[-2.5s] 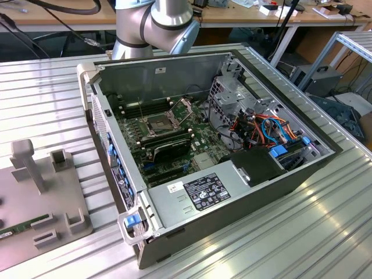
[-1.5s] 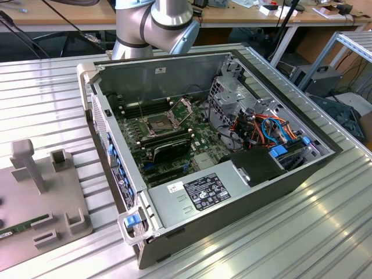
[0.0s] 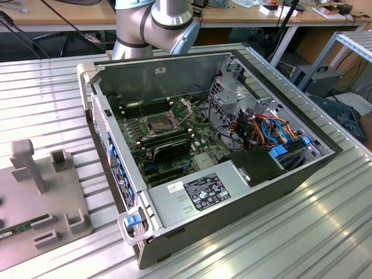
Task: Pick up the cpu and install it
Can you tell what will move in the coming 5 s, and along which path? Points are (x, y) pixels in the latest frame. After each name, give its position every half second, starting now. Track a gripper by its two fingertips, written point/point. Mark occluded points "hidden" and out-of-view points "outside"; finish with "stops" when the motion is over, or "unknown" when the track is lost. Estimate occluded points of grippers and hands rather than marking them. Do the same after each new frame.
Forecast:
gripper: outside outside outside outside outside outside outside (6, 140)/outside (12, 139)/outside (17, 138)/outside (18, 138)/outside

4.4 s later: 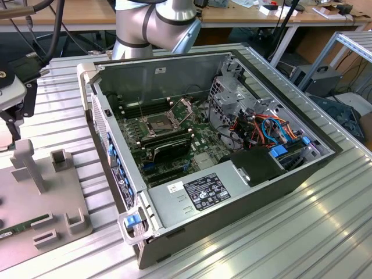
silver square CPU: (0, 138) (0, 138) (0, 137) (0, 136) (0, 135) (0, 135) (0, 134) (5, 134) (12, 133) (19, 131) (27, 130)
gripper: (16, 138)/outside (18, 138)/outside (18, 137)/outside (17, 136)/outside (17, 135)/outside (17, 135)/outside (17, 135)/outside (22, 134)/outside (32, 132)/outside (39, 130)/(2, 137) (46, 129)/(10, 135)

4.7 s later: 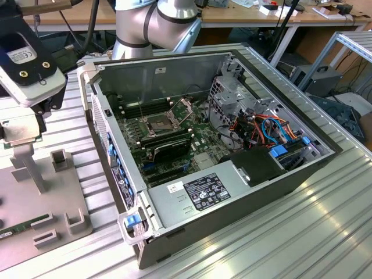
silver square CPU: (22, 131) (30, 129) (37, 128) (41, 127) (45, 126) (47, 126) (49, 125) (50, 125) (52, 125) (54, 124) (56, 124)
gripper: (42, 130)/(6, 136) (49, 128)/(14, 135) (57, 127)/(22, 133) (62, 126)/(28, 132) (64, 125)/(30, 131) (65, 125)/(31, 131) (67, 125)/(33, 131) (69, 124)/(35, 130) (71, 124)/(37, 130) (73, 123)/(41, 129) (74, 123)/(41, 129)

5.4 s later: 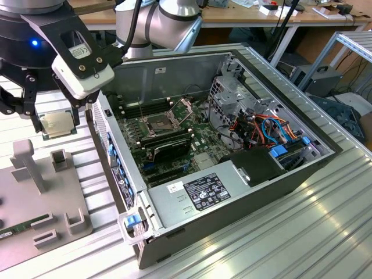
silver square CPU: (58, 124) (63, 123) (68, 122) (74, 121) (81, 120) (88, 118) (95, 117) (101, 116) (105, 115) (109, 114) (112, 114)
gripper: (75, 123)/(42, 129) (78, 122)/(46, 128) (83, 121)/(52, 127) (91, 120)/(60, 125) (100, 118)/(70, 123) (106, 116)/(77, 122) (111, 115)/(83, 120) (115, 115)/(87, 119) (119, 114)/(91, 119) (123, 113)/(95, 118) (126, 112)/(99, 117)

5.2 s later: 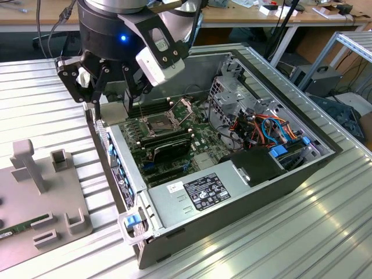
silver square CPU: (113, 113) (116, 113) (119, 112) (123, 111) (125, 111) (125, 111) (126, 111) (128, 110) (131, 110) (133, 109) (136, 109)
gripper: (127, 112)/(100, 117) (130, 111)/(104, 116) (134, 111)/(107, 115) (136, 110)/(110, 115) (137, 110)/(111, 114) (138, 110)/(112, 114) (139, 110)/(113, 114) (140, 109)/(115, 114) (142, 109)/(117, 113) (145, 108)/(120, 113) (148, 108)/(123, 112)

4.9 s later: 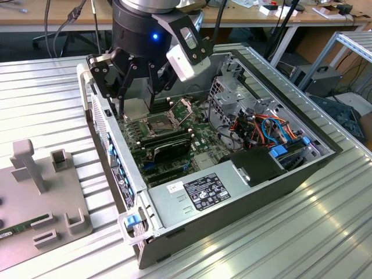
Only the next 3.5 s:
gripper: (147, 108)/(122, 112) (149, 107)/(125, 112) (149, 107)/(125, 112) (150, 107)/(126, 111) (151, 107)/(127, 111) stops

